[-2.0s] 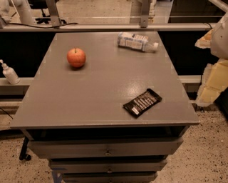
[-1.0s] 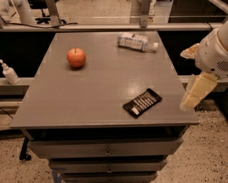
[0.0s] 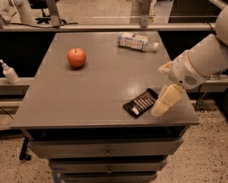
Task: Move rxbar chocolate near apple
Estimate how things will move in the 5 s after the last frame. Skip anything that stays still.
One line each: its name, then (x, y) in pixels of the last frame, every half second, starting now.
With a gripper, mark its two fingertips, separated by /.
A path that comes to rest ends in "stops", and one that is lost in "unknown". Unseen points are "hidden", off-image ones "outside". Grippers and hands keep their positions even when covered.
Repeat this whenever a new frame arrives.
black chocolate rxbar: (142, 103) (142, 103) (142, 103) (140, 105) (138, 105) (138, 106) (142, 104) (148, 99) (155, 90) (154, 90) (145, 83)
robot gripper: (154, 113)/(159, 70) (146, 117)/(153, 74) (142, 121)/(150, 79) (140, 114)/(145, 89) (140, 109)/(144, 93) (142, 108)/(146, 95) (148, 101)/(149, 93) (155, 90)/(154, 88) (162, 79)/(162, 76) (160, 79)/(160, 76) (152, 73)/(152, 71)

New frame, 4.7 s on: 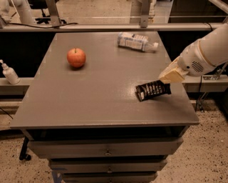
black chocolate rxbar: (153, 90) (142, 79) (131, 68) (120, 64) (111, 63) (103, 62) (96, 63) (93, 64) (93, 66) (93, 67) (93, 68)
robot gripper: (160, 79)/(159, 76) (149, 70)/(148, 67) (138, 59)/(138, 56) (128, 57)/(127, 54) (119, 56)/(118, 54) (110, 55)/(109, 53) (103, 55)/(102, 53) (99, 57)/(101, 52) (95, 60)/(107, 48) (90, 62)/(113, 44) (100, 67)/(125, 44)

